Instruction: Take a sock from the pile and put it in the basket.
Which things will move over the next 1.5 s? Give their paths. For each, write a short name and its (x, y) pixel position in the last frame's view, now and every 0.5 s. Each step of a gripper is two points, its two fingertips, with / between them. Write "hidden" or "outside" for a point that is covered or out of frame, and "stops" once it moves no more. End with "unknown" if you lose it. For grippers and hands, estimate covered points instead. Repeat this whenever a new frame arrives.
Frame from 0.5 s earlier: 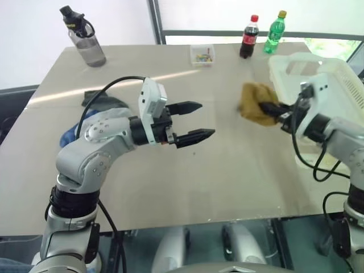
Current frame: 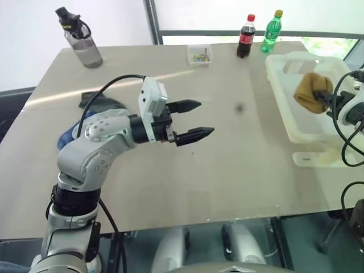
mustard brown sock: (313, 93) (317, 102) stops
left gripper: (201, 104)/(214, 129) (200, 102)/(214, 127) (177, 122)/(192, 145) (154, 142)/(170, 163)
right gripper: (315, 91)/(312, 94) (316, 98)/(314, 102) (306, 122)/(301, 133) (295, 145)/(288, 164)

